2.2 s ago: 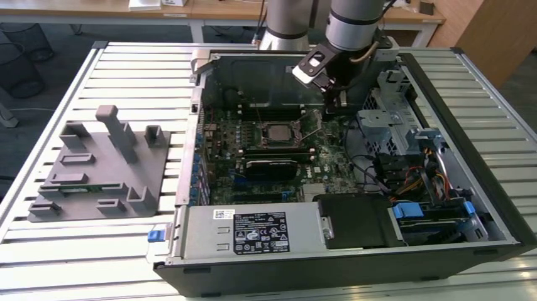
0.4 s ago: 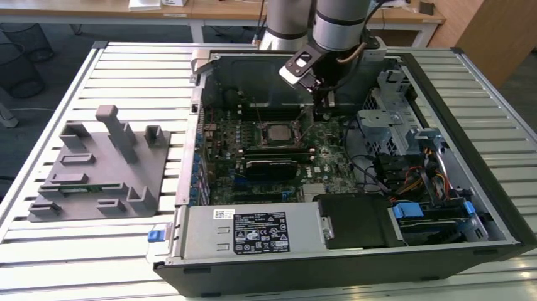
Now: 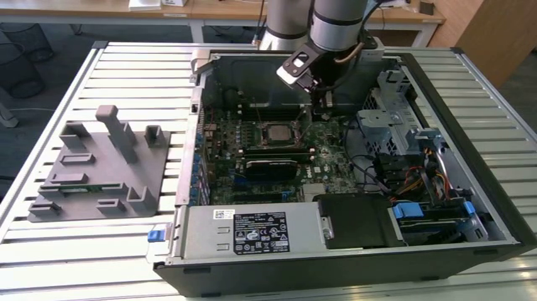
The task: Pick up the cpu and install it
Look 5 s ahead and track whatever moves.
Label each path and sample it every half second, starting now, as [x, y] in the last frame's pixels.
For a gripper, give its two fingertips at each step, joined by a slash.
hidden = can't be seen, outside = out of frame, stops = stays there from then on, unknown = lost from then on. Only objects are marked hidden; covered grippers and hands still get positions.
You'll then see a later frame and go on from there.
metal CPU socket lever: [306, 127] [305, 127] [303, 126] [302, 126] [301, 126] [300, 125] [298, 125] [295, 126] [292, 126] [290, 127] [288, 128]
gripper: [314, 123]/[314, 123] [312, 124]/[312, 123] [310, 124]/[310, 124] [308, 124]/[308, 124] [306, 124]/[306, 124] [304, 124]/[304, 124] [302, 124]/[302, 124] [299, 124]/[299, 124] [295, 125]/[295, 125] [290, 126]/[290, 126] [286, 128]/[286, 127]

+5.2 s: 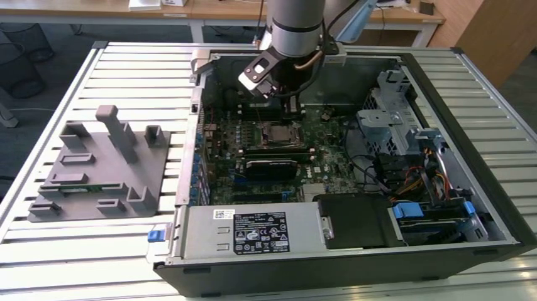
metal CPU socket lever: [287, 128] [285, 130] [282, 132] [281, 134] [281, 136] [280, 138] stops
gripper: [285, 128]/[285, 128] [281, 129]/[281, 129] [274, 131]/[274, 131] [271, 133]/[271, 132] [270, 135]/[270, 135] [270, 137]/[270, 136] [271, 137]/[271, 137] [272, 137]/[272, 137] stops

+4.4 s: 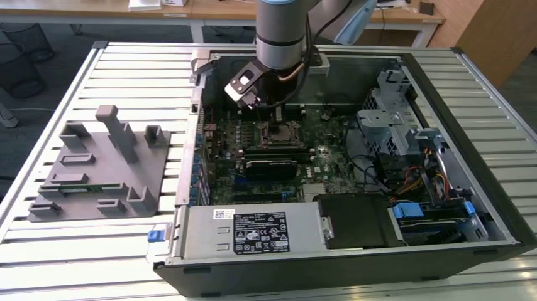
gripper: [273, 135]/[273, 135] [273, 133]/[273, 133] [274, 134]/[274, 133] [276, 134]/[276, 133] [279, 134]/[279, 133] [282, 133]/[282, 133] [282, 133]/[282, 133] [283, 131]/[283, 131] [283, 127]/[283, 127] [284, 121]/[284, 121] [285, 114]/[285, 114]

